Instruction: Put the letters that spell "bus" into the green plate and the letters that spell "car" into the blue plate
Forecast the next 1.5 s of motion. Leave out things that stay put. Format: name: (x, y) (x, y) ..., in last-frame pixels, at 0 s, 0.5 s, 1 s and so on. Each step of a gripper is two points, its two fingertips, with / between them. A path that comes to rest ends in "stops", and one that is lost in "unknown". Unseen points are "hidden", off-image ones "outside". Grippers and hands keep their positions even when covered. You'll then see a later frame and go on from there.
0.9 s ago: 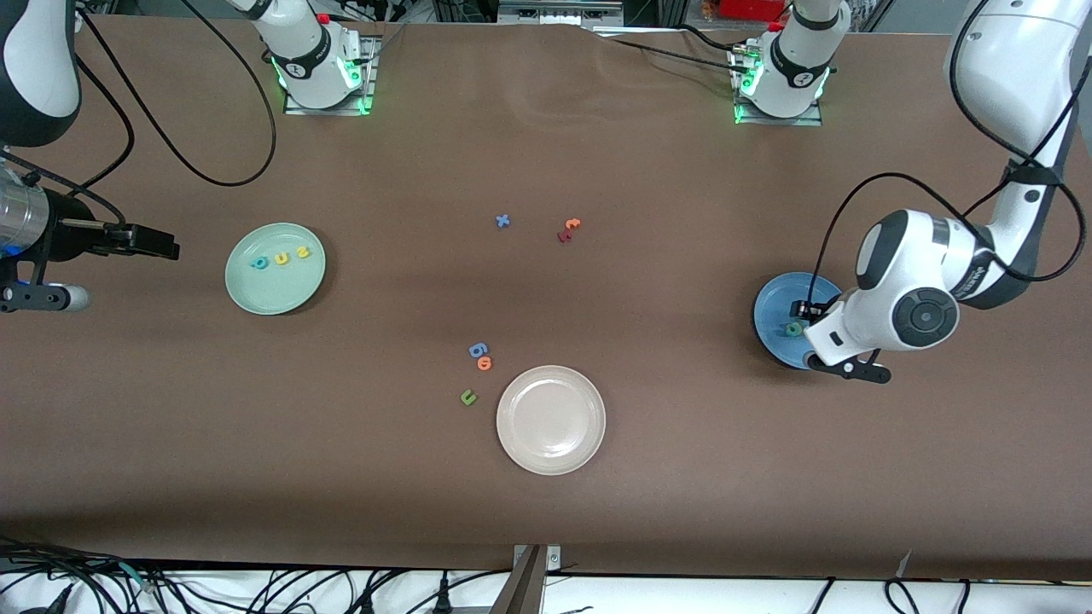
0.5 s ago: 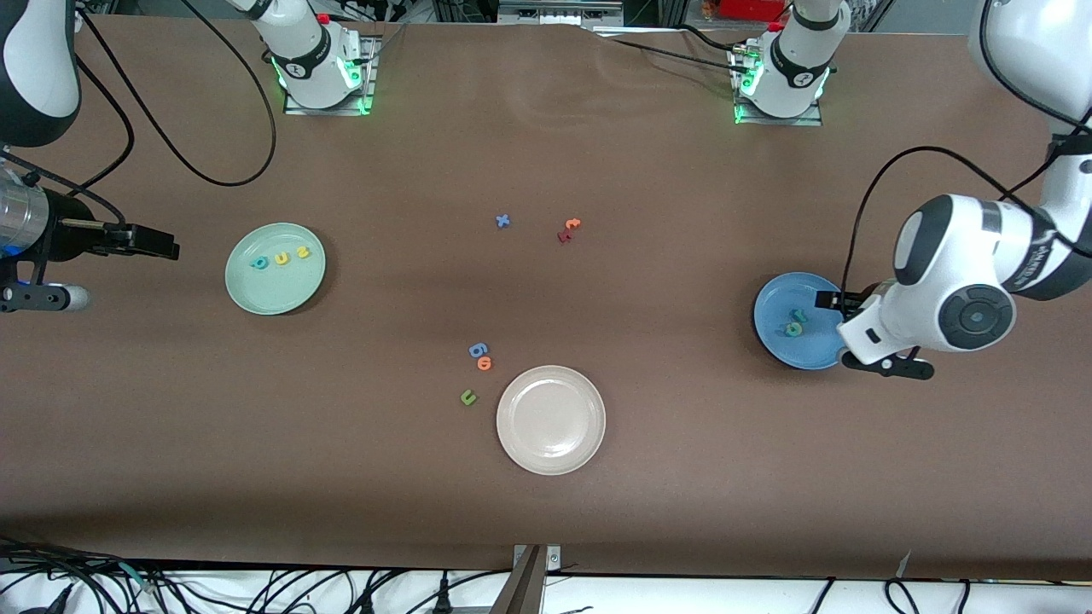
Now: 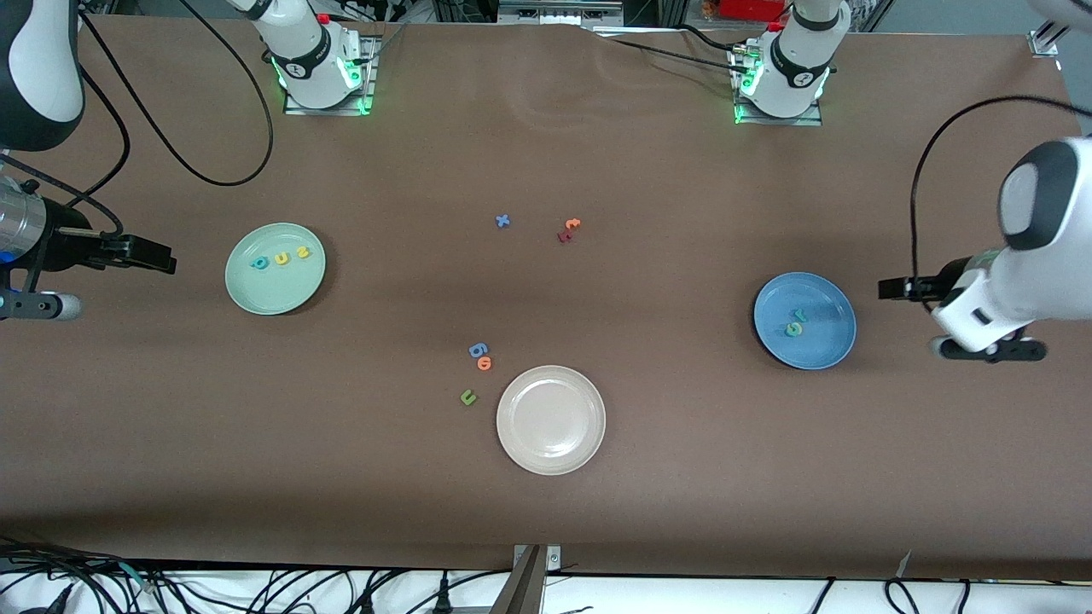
robot's left gripper: (885, 291)/(944, 292) (939, 251)/(1010, 247) (940, 233)/(1010, 230) (925, 231)/(994, 230)

